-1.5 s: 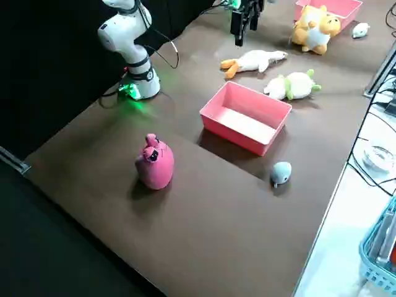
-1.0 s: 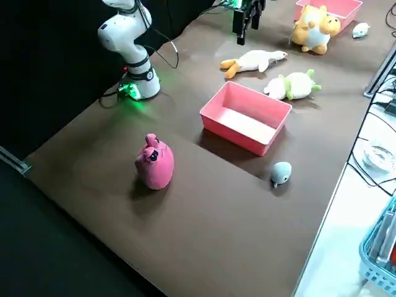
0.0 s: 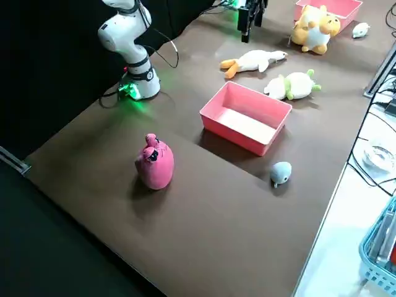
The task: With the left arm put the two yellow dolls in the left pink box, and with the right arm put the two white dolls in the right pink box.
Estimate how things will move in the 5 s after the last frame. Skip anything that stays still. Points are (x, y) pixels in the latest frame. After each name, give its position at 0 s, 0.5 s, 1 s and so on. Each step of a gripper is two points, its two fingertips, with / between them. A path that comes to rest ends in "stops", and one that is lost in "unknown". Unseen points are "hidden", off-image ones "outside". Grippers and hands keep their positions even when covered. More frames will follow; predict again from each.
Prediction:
white and green plush doll: (292, 86) (292, 86) (292, 86) (292, 86) (292, 86) (292, 86) (292, 86) (277, 90) (257, 96) (237, 102) (236, 103)
yellow plush with white belly: (317, 34) (317, 34) (317, 35) (318, 32) (320, 21) (320, 19) (319, 20) stops
pale yellow plush doll: (310, 19) (310, 19) (310, 19) (310, 17) (312, 10) (313, 10) (314, 11) (317, 10) (320, 8) (324, 6) (324, 6)
left gripper: (245, 41)/(258, 26) (260, 52)/(270, 39) (275, 62)/(281, 52) (286, 72)/(289, 63) (288, 81)/(290, 74) (288, 85)/(290, 79) (288, 88)/(290, 82) (274, 92)/(276, 86) (254, 98)/(257, 92) (236, 102)/(239, 96) (238, 97)/(229, 86)
right gripper: outside outside outside (321, 34)/(324, 27) (325, 19)/(328, 13) outside outside outside outside outside outside

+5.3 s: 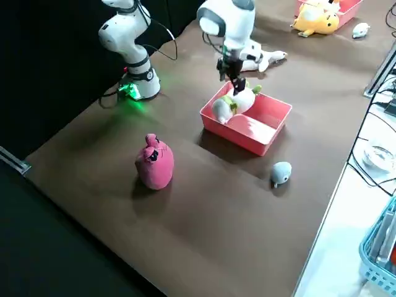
white plush goose: (252, 62) (252, 62) (252, 62) (253, 62) (255, 63) (261, 65) (270, 61) (268, 78) (264, 99) (261, 118) (260, 118)
yellow plush with white belly: (316, 20) (316, 20) (316, 20) (316, 20) (317, 16) (323, 3) (330, 2) (332, 2) stops
pale yellow plush doll: (324, 6) (322, 6) (321, 6) (321, 6) (321, 6) (320, 6) (318, 3) (317, 2) stops
left gripper: (239, 93)/(223, 80) (245, 78)/(237, 68) (251, 64)/(250, 56) (253, 60)/(256, 54) (255, 64)/(256, 59) (259, 65)/(261, 59) (267, 60)/(269, 54) (265, 79)/(265, 71) (261, 101)/(259, 92) (258, 120)/(255, 111) (260, 105)/(260, 96)

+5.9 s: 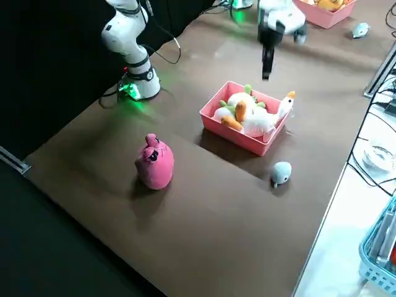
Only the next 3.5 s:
left gripper: (265, 79)/(269, 71) (253, 64)/(260, 53) (240, 48)/(252, 36) (228, 34)/(245, 19) (231, 35)/(246, 19) (233, 36)/(248, 19) stops

